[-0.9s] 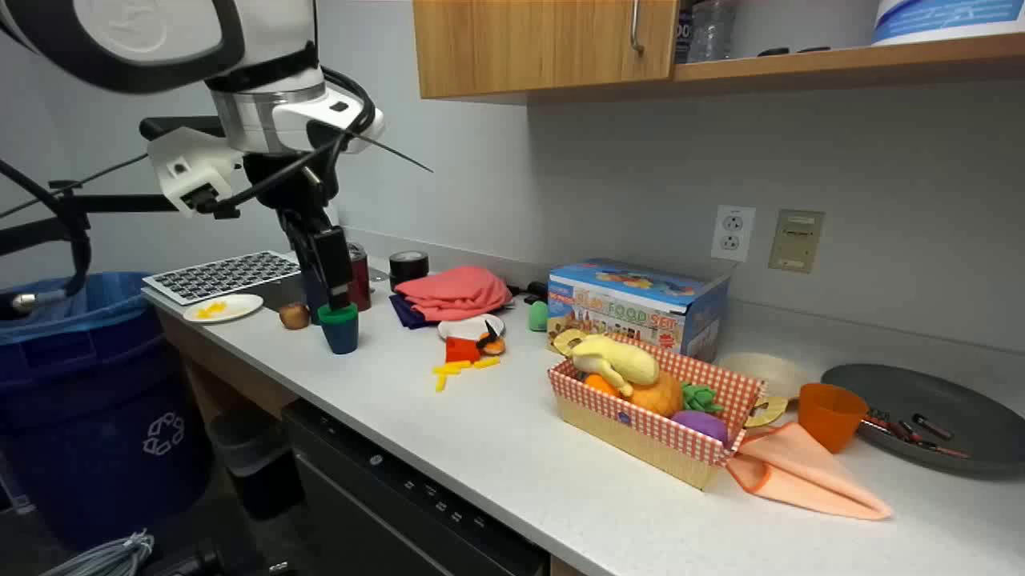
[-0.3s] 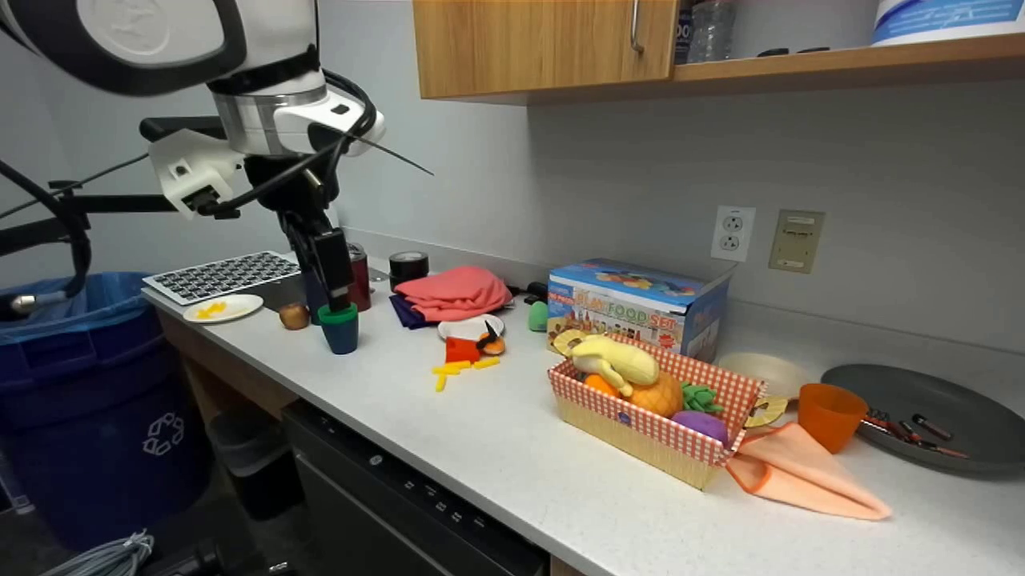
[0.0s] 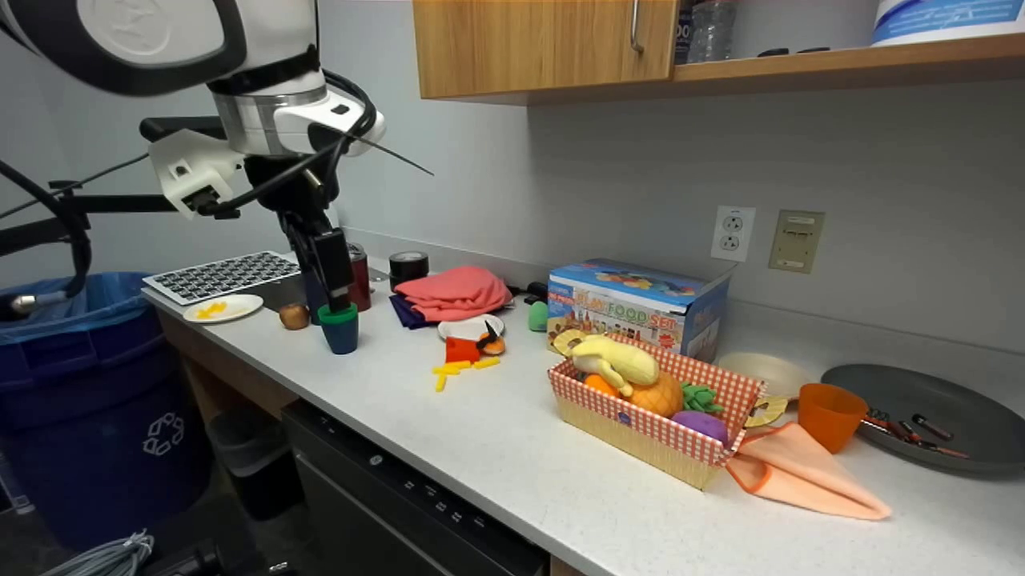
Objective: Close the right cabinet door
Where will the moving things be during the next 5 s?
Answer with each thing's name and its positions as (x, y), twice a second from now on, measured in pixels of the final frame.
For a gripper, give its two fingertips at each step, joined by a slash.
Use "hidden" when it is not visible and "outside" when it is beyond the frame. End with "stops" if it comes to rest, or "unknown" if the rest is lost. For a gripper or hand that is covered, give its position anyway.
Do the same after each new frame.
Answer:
black robot gripper: (341, 309)/(330, 301) (340, 302)/(329, 294) (323, 226)/(312, 219) (310, 117)/(286, 127) (327, 102)/(303, 112) outside outside outside outside outside outside

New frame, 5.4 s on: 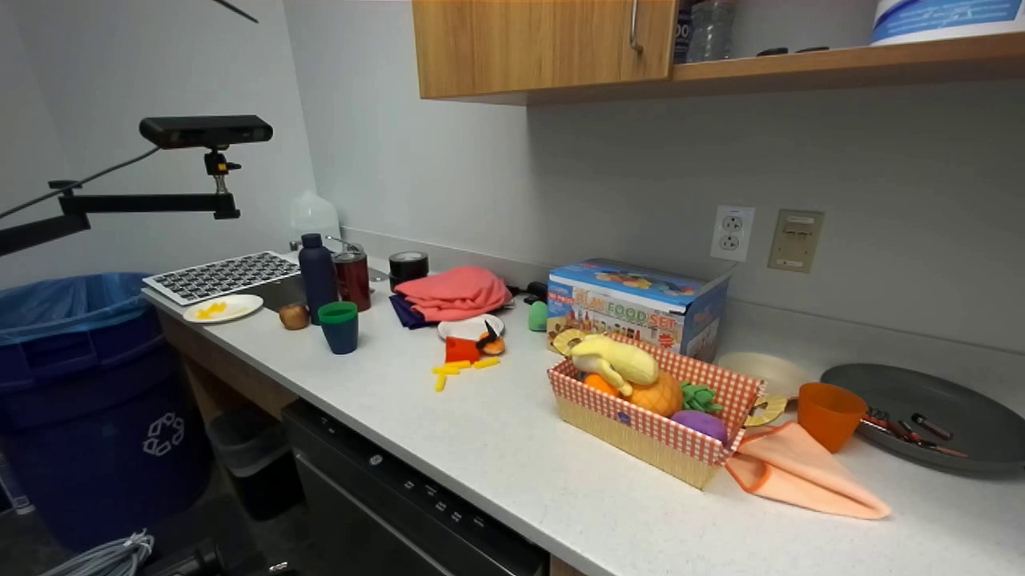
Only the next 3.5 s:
wooden cabinet door with metal handle: hidden (905, 6) (870, 15) (835, 24) (833, 25) (837, 30) stops

